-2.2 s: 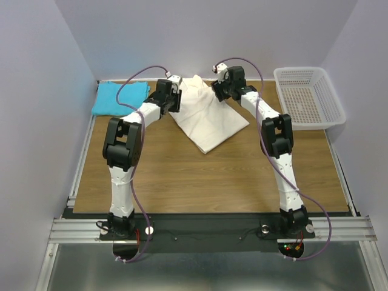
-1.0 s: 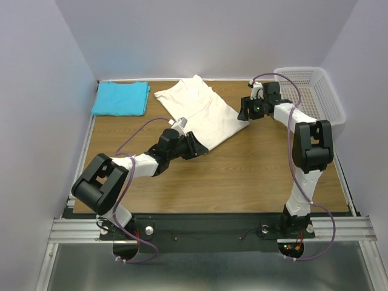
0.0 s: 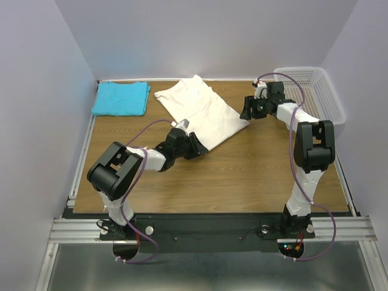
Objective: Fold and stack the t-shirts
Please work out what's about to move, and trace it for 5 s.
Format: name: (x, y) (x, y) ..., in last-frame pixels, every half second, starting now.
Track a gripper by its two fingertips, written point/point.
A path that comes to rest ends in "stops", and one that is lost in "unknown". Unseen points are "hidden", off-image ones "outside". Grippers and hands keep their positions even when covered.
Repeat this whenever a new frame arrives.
white t-shirt: (203, 113) (203, 113) (203, 113) (203, 115) (208, 123) (219, 138) (223, 139) stops
robot's left gripper: (203, 152)/(208, 150) (204, 151)/(208, 149) (207, 150)/(207, 150) (207, 153)/(207, 153) (204, 165)/(204, 165) (200, 177)/(202, 176) (193, 164)/(198, 164) (214, 158)/(218, 168) (217, 177)/(219, 186) stops
robot's right gripper: (240, 117)/(249, 116) (240, 117)/(249, 116) (241, 118)/(249, 117) (243, 123)/(246, 123) (251, 141)/(251, 141) (262, 158)/(262, 158) (265, 156)/(276, 149) (264, 158)/(266, 145) (266, 168)/(263, 155) (265, 168)/(262, 156) (265, 172)/(261, 160)

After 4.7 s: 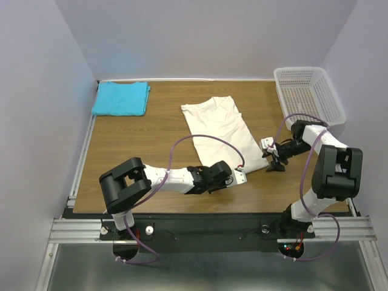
white t-shirt: (223, 139) (223, 139) (223, 139) (221, 131) (221, 124) (222, 119) (219, 116) (216, 113) (215, 112) stops
robot's left gripper: (216, 179)/(218, 184) (217, 180)/(218, 183) (218, 182)/(218, 182) (215, 175)/(215, 175) (206, 144)/(206, 144) (200, 114)/(200, 114) (192, 106)/(192, 106) (188, 101)/(188, 101) (186, 99)/(186, 99) stops
robot's right gripper: (265, 171)/(262, 159) (265, 172)/(261, 160) (262, 165)/(262, 165) (261, 156)/(261, 156) (257, 121)/(257, 121) (253, 101)/(253, 101) (242, 92)/(242, 92) (235, 86)/(235, 86) (232, 87)/(232, 87) (229, 87)/(229, 87) (228, 86)/(228, 86)

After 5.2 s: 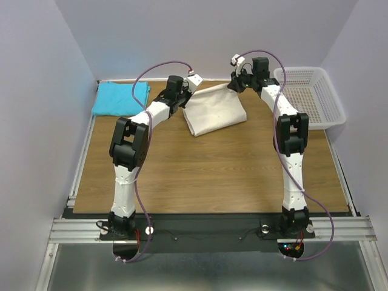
robot's left gripper: (185, 97)/(185, 97) (181, 92)/(188, 97) (166, 76)/(182, 79) (194, 108)/(200, 107) (209, 116)/(213, 114) (206, 128)/(210, 126) (204, 129)/(208, 127) (203, 129)/(208, 126) (190, 96)/(198, 95) (194, 98)/(199, 95) (186, 102)/(190, 98)
robot's right gripper: (227, 86)/(228, 86) (224, 92)/(231, 86) (224, 92)/(232, 89) (217, 103)/(217, 103) (214, 117)/(214, 117) (219, 123)/(219, 123) (230, 121)/(231, 121) (242, 117)/(242, 117) (250, 98)/(250, 98) (252, 121)/(253, 121) (250, 126)/(251, 126)

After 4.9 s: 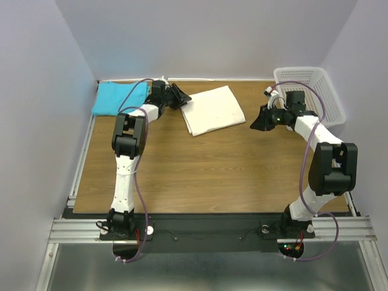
white t-shirt: (213, 110) (213, 110) (213, 110) (213, 110) (213, 110) (213, 110) (213, 110) (213, 110) (216, 109) (221, 108) (220, 110)
robot's left gripper: (186, 102)/(190, 98) (181, 98)/(187, 94) (205, 105)/(213, 111) (209, 124)/(215, 127) (204, 122)/(213, 126) (173, 105)/(184, 101) (182, 119)/(192, 112) (190, 119)/(201, 112) (194, 118)/(203, 112) (200, 117)/(202, 115) (200, 117)/(200, 117)
robot's right gripper: (250, 126)/(251, 126) (253, 129)/(254, 128) (261, 135)/(264, 131) (264, 134)/(267, 131) (264, 134)/(268, 131) (264, 134)/(268, 131) (264, 134)/(268, 131) (264, 134)/(268, 131) stops

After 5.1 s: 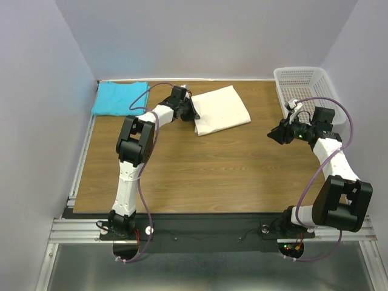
white t-shirt: (220, 110) (197, 112) (178, 107) (165, 102) (159, 98) (153, 94) (147, 88) (144, 73) (142, 79) (136, 82) (131, 84)
robot's left gripper: (198, 118)/(198, 118) (176, 111)/(176, 111) (160, 101)/(160, 101) (151, 90)/(151, 90) (144, 81)/(144, 81) (137, 71)/(137, 71) (132, 70)/(132, 70) (127, 58)/(127, 58) (125, 64)/(125, 64) (119, 69)/(119, 69) (114, 71)/(114, 71)

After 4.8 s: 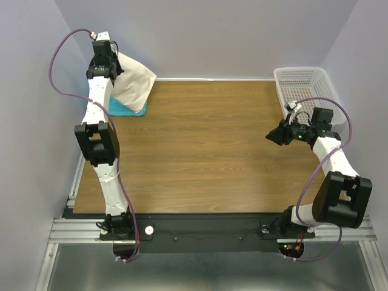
white t-shirt: (132, 83) (128, 85) (126, 89) (126, 91) (125, 92) (124, 93) (122, 93) (113, 93) stops
robot's left gripper: (115, 70)/(115, 70) (111, 74)/(111, 74) (110, 78)/(110, 78) (110, 82)/(110, 82) (104, 82)/(107, 81) (89, 78)/(103, 73) (109, 93)/(122, 91) (133, 105)/(145, 106) (130, 103)/(141, 105) (133, 109)/(137, 110) (136, 109)/(136, 109)

